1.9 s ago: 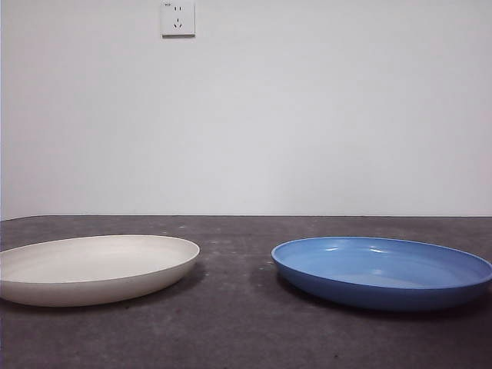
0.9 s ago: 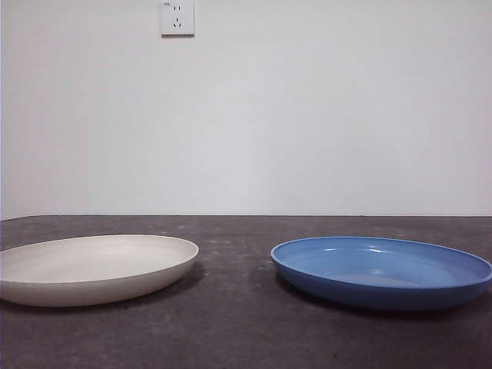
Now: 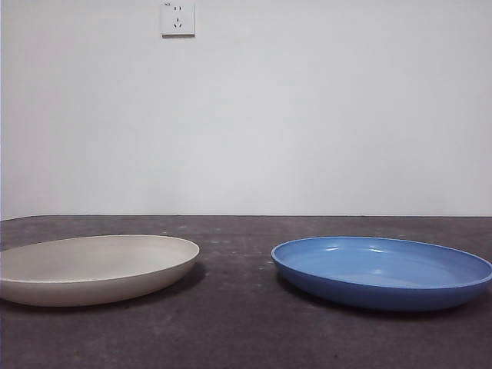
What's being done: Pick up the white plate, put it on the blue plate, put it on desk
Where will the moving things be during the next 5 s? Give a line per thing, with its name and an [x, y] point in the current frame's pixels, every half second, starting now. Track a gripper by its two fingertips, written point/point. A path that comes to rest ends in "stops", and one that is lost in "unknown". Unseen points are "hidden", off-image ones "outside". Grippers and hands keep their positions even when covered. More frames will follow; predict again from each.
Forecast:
white plate: [94, 270] [94, 270] [94, 270] [94, 270] [94, 270] [94, 270] [94, 270] [100, 268] [107, 247] [156, 177] [274, 122]
left gripper: outside outside outside outside [0, 131]/[50, 102] [0, 215]/[57, 188] [0, 247]/[63, 218] [10, 253]/[38, 243] [10, 252]/[23, 248] [57, 183]/[70, 178] [162, 132]/[174, 125]

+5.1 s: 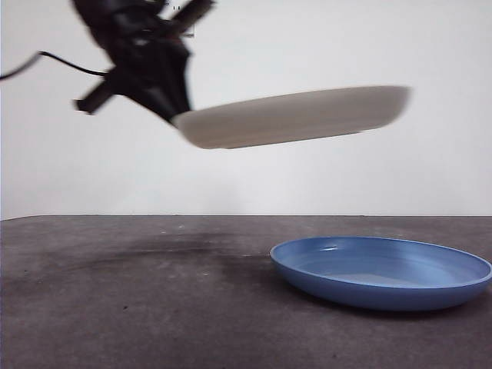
white plate: [292, 117] [380, 202] [385, 250] [389, 253] [386, 255] [381, 261] stops
left gripper: [178, 128]/[189, 121] [264, 189]/[274, 186] [276, 229]/[286, 228] [281, 235]/[291, 235] [278, 235]/[288, 236] [261, 239]/[321, 215] [258, 180]/[324, 148] [252, 78]/[322, 29] outside outside outside

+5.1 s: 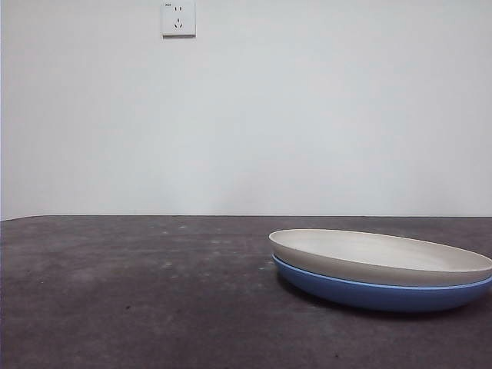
white plate: [381, 261] [381, 261] [381, 261] [381, 261] [381, 261] [380, 261] [379, 261] [369, 260] [333, 227] [273, 208] [238, 230]
blue plate: [382, 273] [382, 273] [382, 273] [382, 273] [382, 273] [382, 273] [381, 274] [372, 273] [335, 241] [276, 223] [241, 245]
right gripper: outside [444, 55]/[490, 85] [414, 178]/[490, 208] [402, 231]/[482, 262] [399, 234]/[479, 265] [412, 243]/[476, 265] [432, 257]/[469, 265] [445, 261]/[467, 264] [416, 222]/[436, 226] [358, 203]/[375, 207] [326, 227]/[341, 232]

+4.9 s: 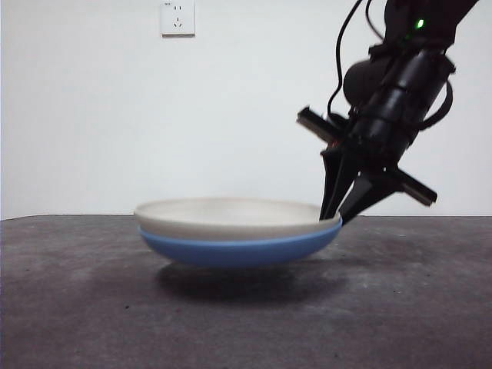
white plate: [238, 223] [241, 256] stops
blue plate: [241, 239] [244, 270] stops
right gripper: [325, 220]/[340, 225] [327, 254]/[344, 258] [307, 249]/[357, 276] [335, 178]/[412, 210] [362, 97]/[443, 132] outside outside outside outside outside outside

